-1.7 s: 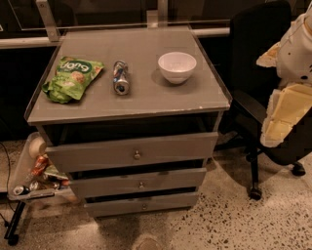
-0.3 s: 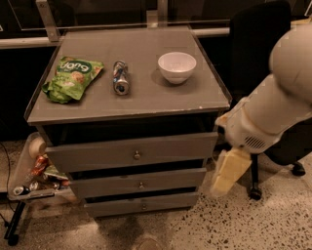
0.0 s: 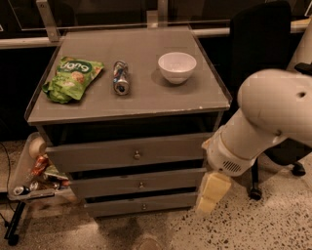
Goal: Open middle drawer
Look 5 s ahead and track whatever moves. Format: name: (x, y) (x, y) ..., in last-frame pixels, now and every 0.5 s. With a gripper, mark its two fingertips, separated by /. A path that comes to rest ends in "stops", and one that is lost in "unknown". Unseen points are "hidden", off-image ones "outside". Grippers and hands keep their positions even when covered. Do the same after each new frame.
robot gripper: (200, 214)/(203, 145) (199, 217)/(202, 148) (185, 227)/(191, 164) (170, 235)/(180, 180) (163, 235)/(175, 184) (164, 226)/(175, 180) (165, 217)/(176, 177) (166, 210)/(176, 174) (167, 205)/(177, 172) (168, 200)/(179, 170) (168, 199)/(179, 170)

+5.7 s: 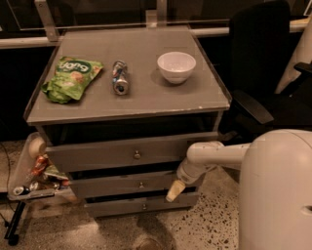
gray wooden drawer with knob: (139, 182) (139, 183) (139, 186) (139, 188) (139, 188) (139, 189) (139, 190) (139, 192) (139, 193) (139, 195) (139, 196)
robot gripper: (169, 200)/(179, 171) (172, 197)/(179, 175) (176, 190)/(180, 179) (177, 192)/(180, 181) (177, 193)/(180, 182) (177, 194)/(181, 183) (178, 196)/(182, 185) (179, 199)/(183, 188) (180, 204)/(184, 192) (180, 206)/(185, 194) (181, 209)/(185, 197)

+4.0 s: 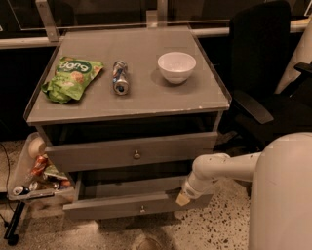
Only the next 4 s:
gray wooden drawer with knob: (139, 193) (139, 195) (139, 196) (139, 197) (140, 198) (140, 200) (140, 203) stops
robot gripper: (180, 204)/(184, 192) (180, 206)/(185, 194) (181, 209)/(185, 197) (181, 211)/(186, 199) (182, 212)/(186, 199) (183, 216)/(187, 204) (184, 221)/(189, 208) (185, 222)/(189, 209) (185, 223)/(190, 210)

